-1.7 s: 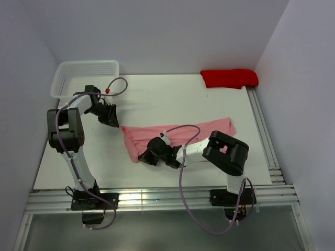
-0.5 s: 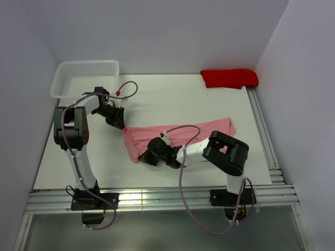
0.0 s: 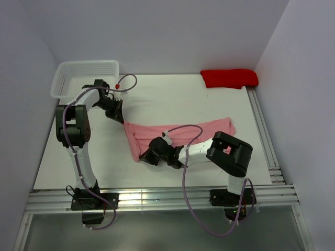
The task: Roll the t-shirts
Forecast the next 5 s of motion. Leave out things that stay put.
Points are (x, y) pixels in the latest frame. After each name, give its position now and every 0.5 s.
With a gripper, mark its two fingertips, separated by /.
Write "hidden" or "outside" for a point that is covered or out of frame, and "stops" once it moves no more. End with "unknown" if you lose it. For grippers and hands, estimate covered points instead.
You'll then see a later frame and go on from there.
robot's left gripper: (124, 122)/(124, 122) (125, 122)/(125, 122) (134, 116)/(134, 116) (138, 116)/(138, 116) (141, 118)/(141, 118) (142, 118)/(142, 118) (142, 118)/(142, 118) (142, 119)/(142, 119) (142, 118)/(143, 119) (139, 116)/(146, 118) (130, 117)/(139, 119)
robot's right gripper: (140, 157)/(140, 157) (143, 159)/(143, 159) (144, 158)/(144, 158) (146, 157)/(146, 157) (138, 148)/(143, 151) (130, 133)/(132, 134) (132, 133)/(135, 135) (134, 135)/(136, 135) (136, 136)/(136, 136) (142, 136)/(142, 136) (142, 136)/(142, 136)

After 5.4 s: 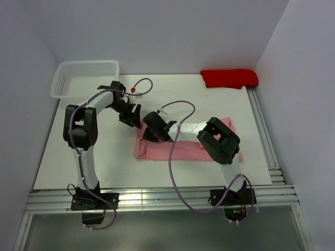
robot's left gripper: (134, 126)/(141, 127) (139, 127)/(143, 127) (139, 129)/(139, 129) (137, 129)/(137, 129) (137, 128)/(137, 128) (137, 128)/(137, 128) (137, 128)/(137, 128) (137, 128)/(137, 128) (136, 128)/(136, 128) (134, 126)/(139, 127) (134, 119)/(141, 120)
robot's right gripper: (144, 137)/(144, 137) (145, 137)/(145, 137) (149, 137)/(151, 138) (127, 132)/(129, 132) (129, 142)/(131, 142) (136, 146)/(139, 146) (130, 146)/(139, 145) (132, 150)/(141, 149) (137, 153)/(139, 152) stops

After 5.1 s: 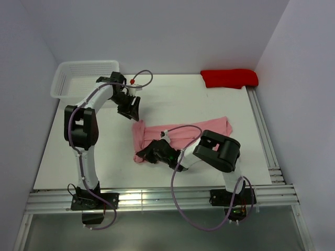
robot's left gripper: (132, 119)/(139, 120) (130, 133)/(137, 133) (136, 132)/(137, 132) (136, 129)/(136, 129) stops
robot's right gripper: (137, 154)/(138, 154) (137, 154)/(137, 154) (137, 154)/(137, 154) (133, 151)/(140, 154) (129, 145)/(138, 147) (128, 141)/(138, 142) (131, 141)/(140, 142) (133, 141)/(142, 142) (126, 137)/(135, 138) (129, 139)/(138, 139) (134, 141)/(136, 141)

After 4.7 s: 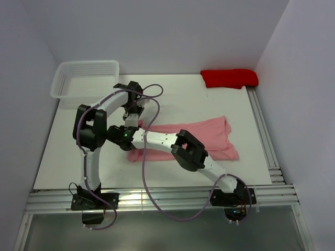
robot's left gripper: (135, 129)/(135, 129) (136, 129)/(136, 129) (137, 120)/(145, 122) (128, 129)/(136, 130) (135, 132)/(140, 132) (141, 133)/(141, 133) (137, 132)/(137, 132) (137, 131)/(137, 131) (139, 131)/(139, 131) (138, 126)/(146, 128) (134, 132)/(141, 132)
robot's right gripper: (129, 140)/(138, 140) (135, 141)/(135, 141) (134, 142)/(134, 142) (136, 143)/(136, 143) (137, 142)/(137, 142) (137, 142)/(139, 144) (137, 142)/(143, 146) (140, 146)/(145, 148) (145, 156)/(145, 156) stops

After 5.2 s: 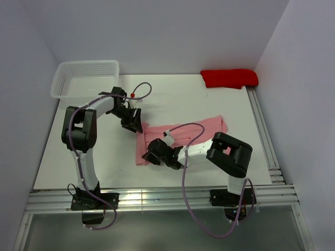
robot's left gripper: (137, 132)/(143, 132) (143, 132)/(143, 132) (141, 132)/(142, 132) (141, 132)/(141, 132) (141, 130)/(143, 131) (141, 119)/(149, 121) (138, 133)/(145, 133) (147, 134)/(148, 134) stops
robot's right gripper: (144, 157)/(144, 157) (144, 156)/(144, 157) (141, 148)/(148, 149) (137, 144)/(144, 145) (140, 146)/(144, 146) (148, 149)/(148, 149) (146, 147)/(146, 147) (146, 147)/(146, 147) (142, 143)/(148, 147) (142, 155)/(149, 158) (144, 160)/(151, 162)

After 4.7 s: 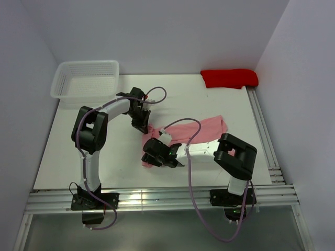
robot's right gripper: (143, 159)/(149, 161) (143, 160)/(151, 162) (149, 163)/(150, 163) (150, 163)/(151, 163) (150, 162)/(151, 162) (150, 160)/(150, 160) (144, 156)/(150, 161) (149, 158)/(158, 161) (143, 145)/(151, 146) (146, 144)/(153, 144) (140, 141)/(147, 141)

